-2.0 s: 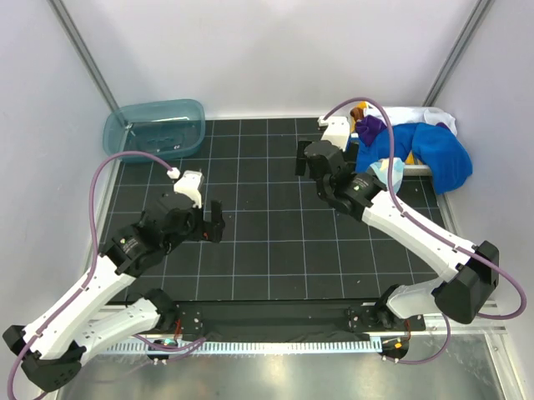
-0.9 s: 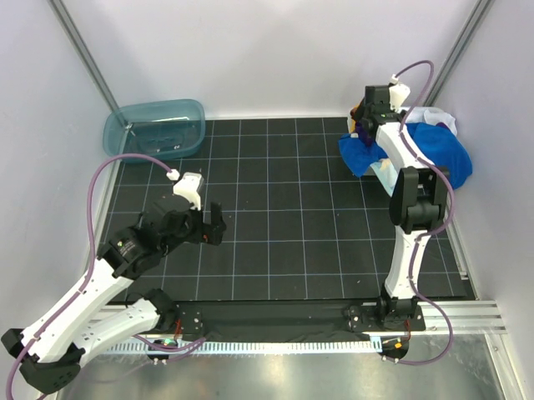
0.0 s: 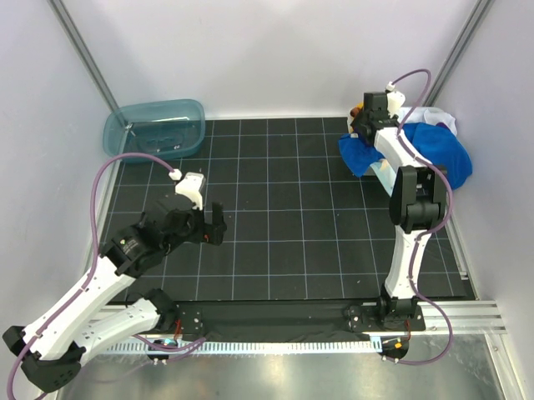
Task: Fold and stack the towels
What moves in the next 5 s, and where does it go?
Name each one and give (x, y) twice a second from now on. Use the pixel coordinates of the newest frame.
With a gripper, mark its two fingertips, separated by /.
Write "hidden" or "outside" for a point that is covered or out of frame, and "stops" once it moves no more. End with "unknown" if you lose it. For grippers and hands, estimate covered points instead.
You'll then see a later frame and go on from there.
purple towel: (392, 132) (392, 132) (392, 132) (392, 131) (391, 127) (395, 110) (388, 126) stops
robot's right gripper: (359, 124)/(373, 134) (361, 124)/(370, 130) (361, 120)/(368, 125) (358, 128)/(365, 133) (369, 109)/(370, 109) (384, 70)/(385, 70) (368, 104)/(387, 115) (353, 147)/(373, 155) (353, 172)/(370, 181) (354, 163)/(367, 173) (358, 166)/(359, 167)

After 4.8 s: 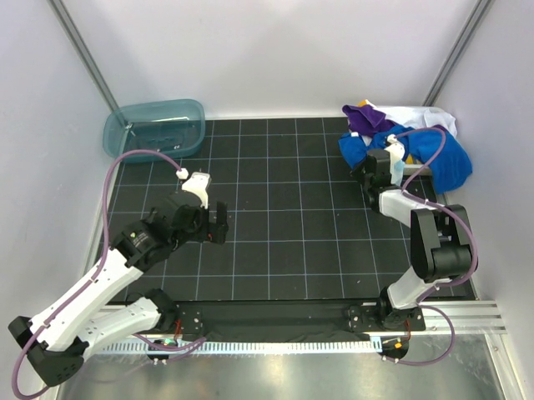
blue towel: (413, 152) (415, 149) (401, 125) (384, 123) (373, 128) (367, 138) (363, 143) (364, 144) (364, 145) (349, 149) (335, 153)
purple towel: (387, 127) (387, 127) (388, 128) (393, 134) stops
robot's left gripper: (197, 221)/(227, 227) (196, 221)/(227, 227) (196, 221)/(226, 227) (204, 215)/(233, 218) (258, 161)/(283, 165) (297, 128)/(315, 133) (318, 120)/(331, 123) (323, 123)/(334, 125) (332, 128)/(337, 130) (319, 136)/(319, 136) (261, 123)/(261, 123)
robot's right gripper: (357, 166)/(359, 168) (371, 137)/(372, 138) (400, 75)/(401, 76) (391, 40)/(393, 40) (372, 63)/(374, 63) (372, 72)/(374, 72) (367, 80)/(368, 80) (368, 80)/(369, 80) (369, 79)/(371, 79) (367, 91)/(368, 91) (366, 101)/(367, 101)

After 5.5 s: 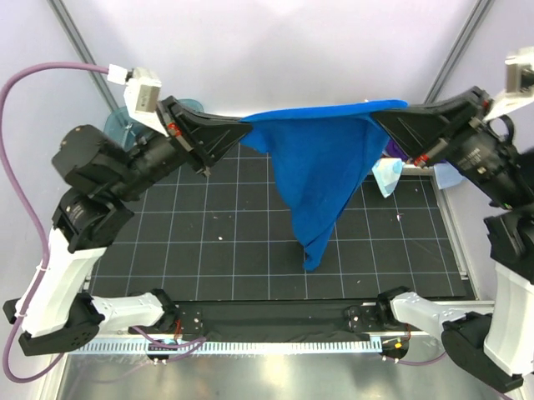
blue towel: (324, 165) (319, 191) (295, 186) (287, 147) (287, 154) (290, 181) (290, 192) (290, 197) stops
robot's left gripper: (248, 122)/(248, 122) (232, 117)/(232, 117) (239, 83)/(239, 83) (233, 91)/(233, 91) (205, 119)/(205, 119) (209, 101)/(209, 101) (244, 99)/(244, 99) (246, 116)/(246, 116) (234, 121)/(252, 117) (255, 175)/(270, 171) (247, 249)/(264, 246)
robot's right gripper: (378, 108)/(378, 107) (373, 117)/(373, 116) (318, 91)/(319, 91) (309, 94)/(310, 94) (337, 115)/(338, 114) (334, 112)/(334, 111) (300, 102)/(300, 102) (296, 113)/(297, 114) (298, 113)/(315, 120) (306, 176)/(322, 178) (313, 232)/(324, 232)

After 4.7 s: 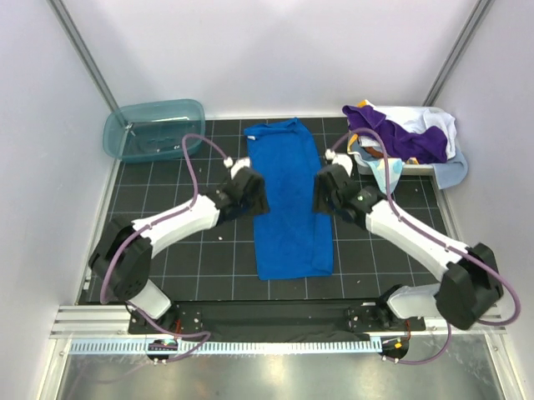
robot's left gripper: (251, 211)/(267, 208) (250, 257)/(267, 254) (255, 267)/(270, 264) (264, 264)/(265, 264) (257, 266)/(257, 266) (252, 268)/(252, 268) (241, 270)/(252, 268) (245, 273)/(252, 272) (251, 271)/(252, 271) (251, 272)/(251, 272) (248, 274)/(248, 274)
robot's right gripper: (315, 206)/(329, 207) (315, 242)/(325, 241) (315, 251)/(325, 251) (316, 252)/(325, 252) (321, 250)/(330, 249) (304, 256)/(313, 255) (300, 263)/(308, 262) (302, 266)/(307, 266) (302, 266)/(310, 265) (299, 272)/(307, 270) (307, 270)/(308, 270)

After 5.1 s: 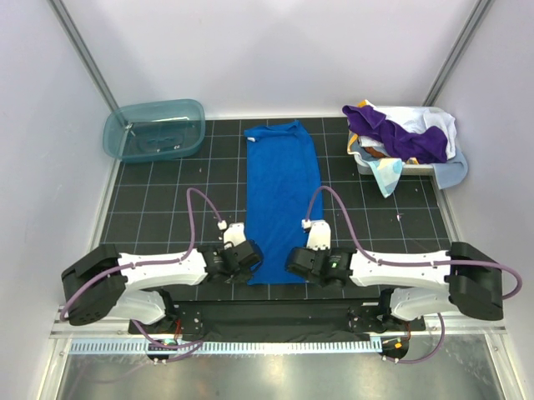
blue towel: (283, 204) (284, 207) (285, 210) (286, 214) (286, 215) (286, 215) (286, 215) (286, 215) (282, 217) stops
robot's left gripper: (247, 274)/(247, 274) (243, 276)/(243, 276) (238, 275)/(238, 275) (227, 283)/(227, 283) (238, 264)/(242, 264) (231, 274)/(250, 273) (237, 287)/(249, 286) (240, 288)/(240, 288) (219, 291)/(219, 291) (230, 285)/(242, 284) (228, 286)/(241, 286)
robot's right gripper: (310, 269)/(311, 269) (329, 274)/(331, 274) (337, 280)/(338, 280) (335, 288)/(335, 288) (331, 281)/(344, 282) (323, 266)/(338, 267) (327, 275)/(340, 276) (329, 279)/(331, 279) (317, 286)/(317, 286) (321, 289)/(322, 289) (322, 289)/(322, 289)

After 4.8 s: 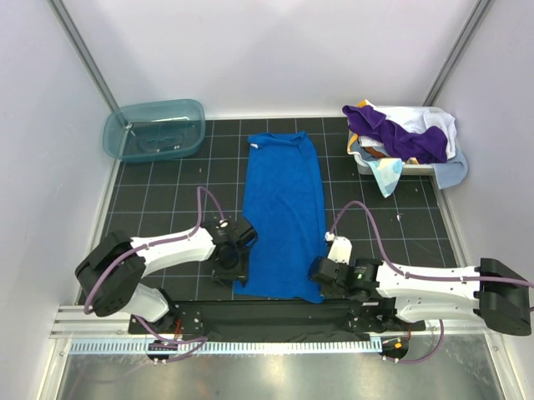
blue towel: (282, 217) (282, 219) (282, 221) (278, 227) (276, 229) (276, 230) (276, 231) (277, 233) (277, 234) stops
robot's left gripper: (228, 285)/(244, 285) (233, 287)/(235, 287) (232, 289)/(232, 289) (225, 303)/(225, 303) (226, 306)/(226, 306) (226, 305)/(226, 305) (227, 301)/(227, 301) (226, 306)/(226, 306) (226, 308)/(227, 308) (231, 274)/(244, 273) (243, 174)/(255, 169)
robot's right gripper: (322, 289)/(322, 289) (323, 289)/(324, 289) (323, 291)/(324, 291) (325, 300)/(325, 300) (320, 305)/(321, 305) (323, 300)/(323, 300) (327, 296)/(327, 296) (329, 302)/(330, 302) (330, 306)/(331, 306) (313, 278)/(327, 278) (299, 175)/(309, 177)

